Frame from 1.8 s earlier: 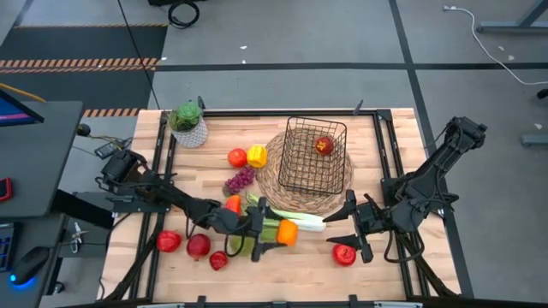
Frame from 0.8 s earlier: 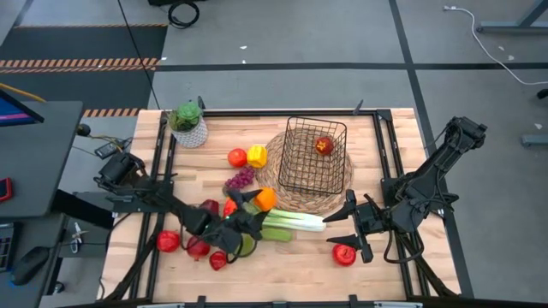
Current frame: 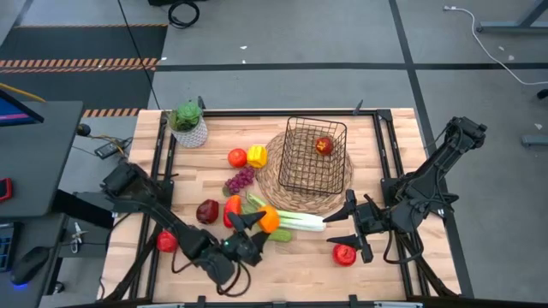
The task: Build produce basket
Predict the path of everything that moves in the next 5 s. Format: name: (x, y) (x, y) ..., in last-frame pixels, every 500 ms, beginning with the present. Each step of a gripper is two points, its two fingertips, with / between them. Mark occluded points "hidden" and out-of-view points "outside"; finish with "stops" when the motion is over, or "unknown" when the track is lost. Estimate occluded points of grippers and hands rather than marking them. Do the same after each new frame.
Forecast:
orange fruit: (267, 219) (271, 222) (271, 212) (242, 188) (240, 183) (258, 190) (276, 198) (291, 199) (297, 178) (302, 157) (309, 156)
robot's left gripper: (267, 212)/(274, 226) (272, 218)/(277, 230) (270, 205)/(278, 218) (237, 181)/(250, 194) (234, 176)/(250, 188) (275, 198)/(281, 216) (279, 213)/(283, 236) (296, 184)/(298, 206) (299, 168)/(302, 188) (303, 146)/(307, 165) (314, 135)/(321, 151)
robot's right gripper: (326, 239)/(323, 222) (329, 242)/(325, 225) (329, 242)/(325, 224) (329, 242)/(325, 225) (328, 241)/(324, 224) (326, 239)/(323, 221) (327, 239)/(323, 222) (327, 239)/(323, 222) (333, 231)/(329, 213) (354, 206)/(350, 187) (354, 186)/(354, 167)

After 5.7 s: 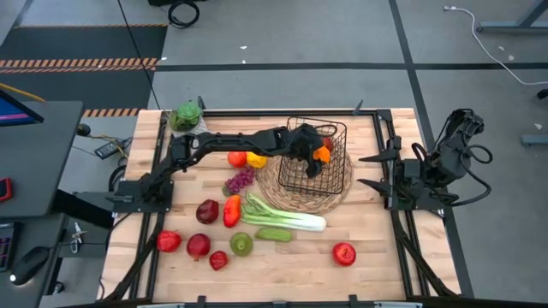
orange fruit: (319, 155) (322, 166) (322, 168) (322, 171) stops
robot's left gripper: (319, 148)/(325, 163) (321, 157)/(325, 173) (321, 160)/(325, 175) (318, 160)/(323, 178) (317, 153)/(319, 174) (293, 151)/(295, 175) (261, 152)/(266, 173) (232, 139)/(242, 156) (236, 147)/(243, 163) (235, 153)/(242, 168) (236, 150)/(245, 164)
robot's right gripper: (358, 179)/(359, 160) (359, 178)/(360, 159) (358, 178)/(360, 159) (358, 178)/(360, 159) (358, 178)/(359, 159) (356, 181)/(357, 162) (352, 180)/(354, 161) (347, 175)/(350, 157) stops

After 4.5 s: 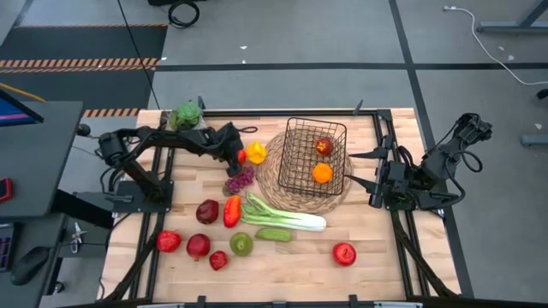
red tomato: (236, 156) (237, 154) (238, 152) (246, 153) (263, 163) (278, 177) (288, 208) (290, 206) (293, 203) (295, 203) (297, 195)
robot's left gripper: (235, 153)/(242, 168) (236, 150)/(245, 164) (236, 151)/(244, 164) (241, 142)/(248, 155) (268, 149)/(272, 167) (282, 162)/(286, 184) (293, 196)/(296, 219) (304, 204)/(297, 220) (309, 206)/(295, 202) (309, 209)/(296, 195) (308, 188)/(299, 199)
robot's right gripper: (345, 175)/(348, 156) (345, 175)/(348, 156) (345, 175)/(348, 156) (345, 175)/(348, 156) (345, 175)/(348, 157) (347, 174)/(350, 156) (359, 187)/(358, 167) (368, 199)/(365, 178) stops

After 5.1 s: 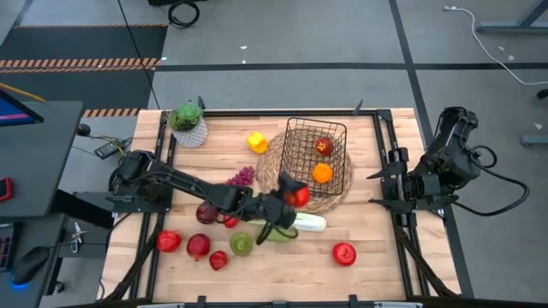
red tomato: (297, 194) (298, 193) (297, 194) (297, 194) (298, 192) (298, 192) (282, 204) (270, 208) (276, 210) (295, 216) (295, 217)
robot's left gripper: (306, 184)/(301, 201) (297, 188)/(311, 199) (299, 197)/(310, 189) (297, 193)/(311, 193) (299, 181)/(309, 201) (299, 181)/(309, 202) (284, 195)/(289, 216) (273, 200)/(275, 221) (283, 204)/(280, 225) (300, 205)/(295, 225) (300, 206)/(295, 225)

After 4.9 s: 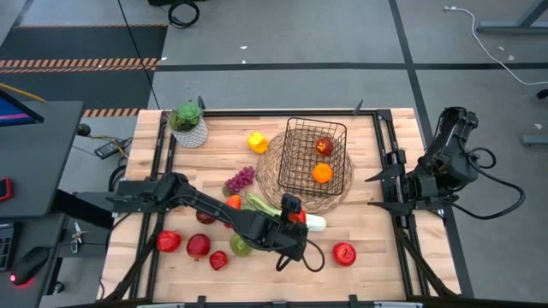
red tomato: (295, 217) (295, 217) (295, 217) (312, 187) (310, 168) (309, 156) (307, 158) (307, 155) (306, 155) (304, 156) hidden
robot's left gripper: (300, 206)/(295, 225) (300, 206)/(295, 225) (300, 206)/(295, 225) (314, 176)/(315, 196) (305, 149)/(316, 164) (303, 148)/(314, 162) (304, 153)/(310, 171) (304, 140)/(304, 158) (311, 143)/(312, 161) (306, 145)/(308, 163) (298, 151)/(300, 168)

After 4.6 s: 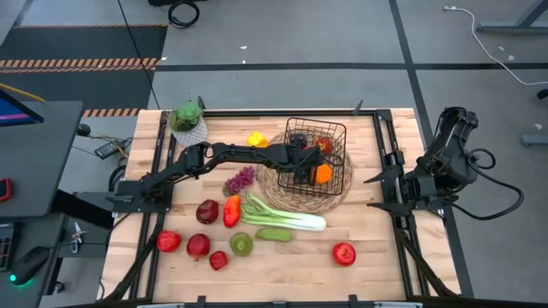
robot's left gripper: (304, 147)/(306, 165) (298, 152)/(300, 169) (299, 152)/(302, 169) (300, 152)/(303, 172) (304, 152)/(306, 173) (313, 149)/(314, 173) (281, 146)/(283, 170) (267, 168)/(269, 194) (234, 183)/(241, 205) (217, 226)/(226, 249) (226, 235)/(234, 258)
robot's right gripper: (368, 204)/(364, 183) (368, 204)/(364, 184) (368, 204)/(364, 184) (368, 204)/(364, 183) (368, 204)/(364, 184) (367, 205)/(363, 184) (373, 212)/(368, 192) (377, 215)/(371, 194) (381, 218)/(374, 198) stops

